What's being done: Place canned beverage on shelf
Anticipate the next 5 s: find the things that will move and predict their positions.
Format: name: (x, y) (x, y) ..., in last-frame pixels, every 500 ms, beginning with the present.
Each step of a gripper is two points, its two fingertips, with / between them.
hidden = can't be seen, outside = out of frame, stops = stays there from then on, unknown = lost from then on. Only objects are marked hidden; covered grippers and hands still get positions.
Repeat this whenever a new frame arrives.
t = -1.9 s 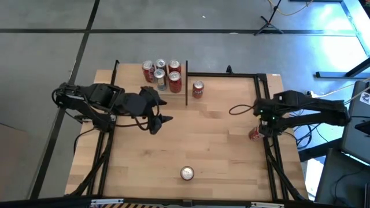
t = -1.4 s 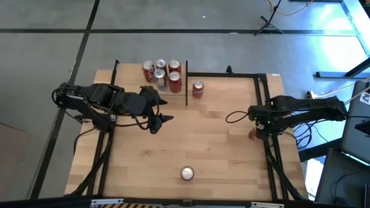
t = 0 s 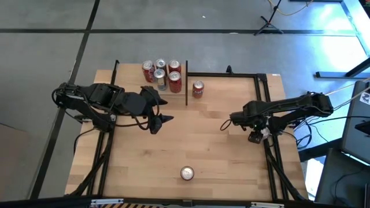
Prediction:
red soda can with white lettering: hidden hidden (205, 131) (203, 133) (200, 135) (198, 136) (198, 136) (199, 136) (195, 133) (188, 129) (181, 125)
robot's left gripper: (168, 104)/(173, 116) (158, 112)/(161, 126) (140, 124)/(142, 137) (139, 127)/(141, 140) (141, 127)/(142, 140) (162, 132)/(165, 145) (191, 128)/(196, 139) (199, 124)/(205, 135) (198, 127)/(205, 137) (197, 128)/(202, 136) (182, 119)/(188, 127)
robot's right gripper: (259, 136)/(262, 128) (232, 131)/(235, 123) (206, 133)/(209, 125) (202, 136)/(205, 129) (198, 142)/(203, 129) (210, 138)/(211, 122) (233, 144)/(234, 128) (240, 147)/(240, 132) (240, 146)/(240, 131) (240, 146)/(240, 131) (235, 136)/(238, 121)

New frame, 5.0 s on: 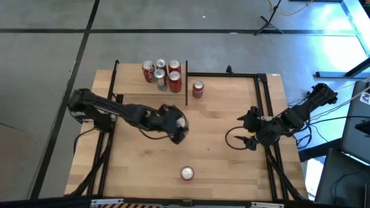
red soda can with white lettering: (181, 125) (155, 112) (143, 90) (149, 83) stops
robot's left gripper: (182, 119)/(188, 127) (155, 103)/(161, 112) (142, 83)/(148, 91) (147, 75)/(153, 82) (146, 74)/(153, 81) (142, 64)/(150, 75) (147, 73)/(151, 85) (171, 105)/(173, 119) (189, 149)/(191, 166) (190, 165)/(193, 182) (188, 164)/(193, 178)
robot's right gripper: (235, 136)/(238, 121) (226, 124)/(232, 110) (221, 110)/(228, 98) (220, 109)/(228, 98) (219, 112)/(226, 101) (218, 112)/(226, 100) (215, 113)/(221, 100) (219, 137)/(218, 122) (233, 161)/(228, 144) (237, 168)/(232, 151) (235, 172)/(230, 155)

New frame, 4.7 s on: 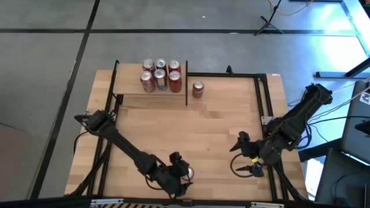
red soda can with dark band: (187, 173) (183, 167) (179, 161) (146, 114) (118, 86) (125, 80) (132, 75) stops
robot's left gripper: (189, 166)/(192, 182) (188, 164)/(192, 175) (180, 153)/(185, 165) (147, 109)/(153, 119) (116, 80)/(124, 86) (119, 70)/(128, 75) (129, 66)/(136, 72) (134, 65)/(140, 71) (134, 65)/(141, 72) (127, 53)/(137, 61) (129, 59)/(138, 65)
robot's right gripper: (235, 169)/(230, 152) (235, 172)/(230, 155) (232, 166)/(228, 149) (220, 135)/(221, 120) (215, 115)/(219, 102) (213, 106)/(216, 94) (216, 103)/(217, 92) (217, 104)/(218, 93) (217, 104)/(218, 93) (216, 98)/(220, 87) (200, 92)/(203, 81)

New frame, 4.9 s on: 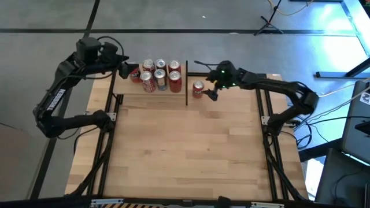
red soda can with gray band: (198, 89) (197, 89) (193, 101) (189, 114) (179, 121) (174, 124) stops
robot's left gripper: (129, 57)/(138, 64) (130, 59)/(139, 64) (131, 59)/(139, 65) (134, 74)/(139, 83) (140, 91)/(144, 100) (140, 95)/(144, 105) (142, 96)/(145, 106) (155, 103)/(159, 115) (171, 114)/(176, 126) (173, 114)/(178, 125) (175, 119)/(180, 129)
robot's right gripper: (203, 92)/(206, 81) (196, 92)/(199, 82) (198, 91)/(201, 83) (192, 115)/(192, 107) (178, 123)/(179, 114) (173, 125)/(174, 116) (173, 129)/(174, 117) (194, 127)/(194, 114) (218, 130)/(218, 118) (221, 132)/(221, 120) (221, 131)/(221, 119)

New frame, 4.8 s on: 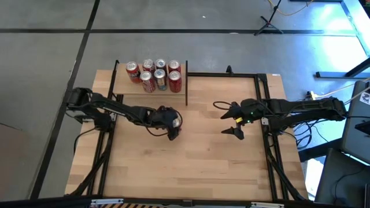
red soda can with gray band: (175, 125) (175, 124) (155, 109) (142, 96) (131, 85) stops
robot's left gripper: (175, 118)/(181, 129) (175, 119)/(179, 127) (155, 104)/(160, 111) (133, 87)/(139, 95) (131, 80)/(136, 87) (131, 76)/(138, 85) (128, 65)/(137, 75) (145, 74)/(147, 82) (159, 96)/(159, 97) (166, 114)/(166, 114) (152, 117)/(152, 117)
robot's right gripper: (221, 132)/(221, 120) (221, 131)/(221, 118) (218, 126)/(220, 114) (216, 118)/(220, 108) (216, 116)/(220, 106) (216, 115)/(220, 107) (216, 115)/(220, 107) (213, 106)/(216, 98) (226, 109)/(226, 107) (232, 113)/(232, 110) (236, 113)/(236, 110)

